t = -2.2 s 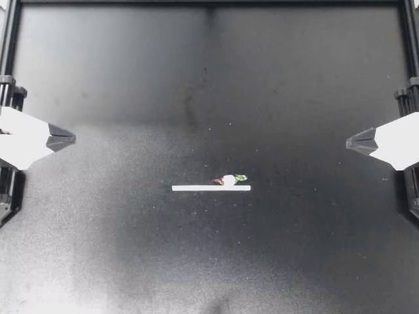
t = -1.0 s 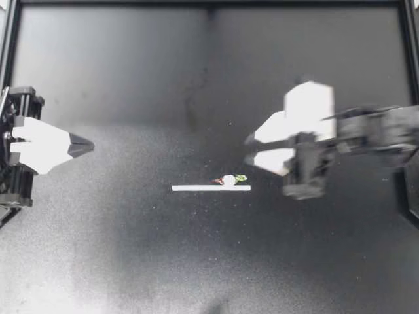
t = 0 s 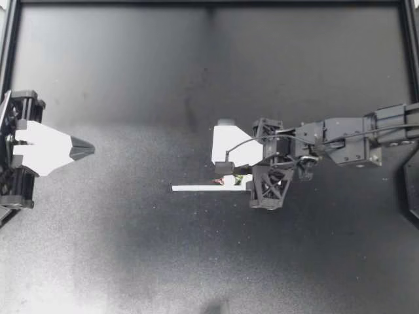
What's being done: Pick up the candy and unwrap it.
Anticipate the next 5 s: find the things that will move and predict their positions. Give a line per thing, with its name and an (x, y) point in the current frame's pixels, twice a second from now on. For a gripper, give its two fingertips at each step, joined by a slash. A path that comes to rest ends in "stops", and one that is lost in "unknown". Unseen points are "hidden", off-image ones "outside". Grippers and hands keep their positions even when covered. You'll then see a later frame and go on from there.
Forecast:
white candy: (229, 181) (229, 181) (225, 167) (219, 166) (211, 167) (208, 166) (207, 166) (207, 163) (208, 160) stops
red, white and green candy wrapper: (230, 180) (230, 180) (225, 167) (218, 166) (210, 167) (207, 166) (207, 166) (207, 163) (208, 160) stops
robot's left gripper: (86, 149)/(86, 149) (86, 149)/(86, 149) (107, 157)/(107, 157) (152, 143)/(150, 182) (181, 143)/(180, 181) (189, 147)/(188, 176) (190, 162)/(190, 164) (184, 165)/(184, 165) (193, 164)/(193, 164) (185, 161)/(185, 161) (191, 161)/(191, 161)
robot's right gripper: (244, 187)/(245, 160) (243, 182)/(244, 168) (240, 168)/(240, 168) (240, 165)/(240, 165) (231, 166)/(231, 166) (226, 165)/(226, 165) (226, 165)/(226, 165) (232, 164)/(232, 164) (225, 161)/(225, 161) (235, 161)/(235, 161) (229, 163)/(229, 163)

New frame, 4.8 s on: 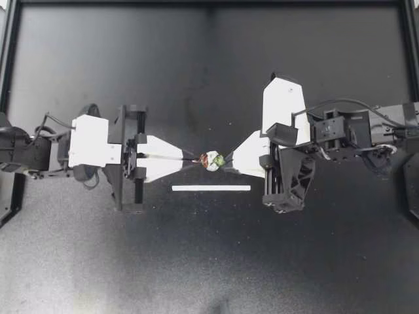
white candy: (211, 161) (209, 161) (208, 163) (209, 166) (208, 169) (208, 171) (207, 173) (206, 173) (205, 172) (210, 203) (209, 205)
red, white and green candy wrapper: (211, 161) (209, 161) (209, 163) (208, 166) (207, 169) (206, 171) (205, 172) (203, 171) (200, 170) (202, 169) (209, 156)
robot's left gripper: (193, 161)/(193, 161) (187, 161)/(187, 161) (185, 164)/(185, 164) (186, 166)/(186, 166) (186, 168)/(186, 168) (186, 168)/(186, 168) (186, 146)/(186, 183) (191, 150)/(191, 184) (193, 144)/(195, 177) (192, 143)/(197, 172) (186, 148)/(188, 181)
robot's right gripper: (228, 163)/(228, 163) (230, 174)/(232, 153) (218, 172)/(220, 130) (213, 183)/(214, 141) (212, 177)/(212, 150) (212, 165)/(212, 164) (211, 164)/(211, 163) (205, 167)/(205, 166) (203, 163)/(203, 162) (206, 166)/(206, 164) (213, 151)/(213, 150)

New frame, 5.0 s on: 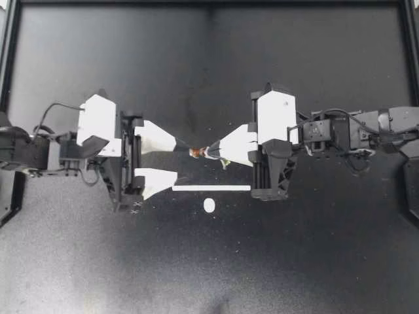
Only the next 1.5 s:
red, white and green candy wrapper: (209, 156) (219, 156) (229, 157) (240, 158)
robot's left gripper: (186, 148)/(188, 181) (185, 138)/(187, 174) (186, 135)/(187, 172) (186, 133)/(187, 163)
robot's right gripper: (213, 151)/(213, 150) (217, 158)/(217, 157) (217, 177)/(216, 141) (227, 166)/(229, 132)

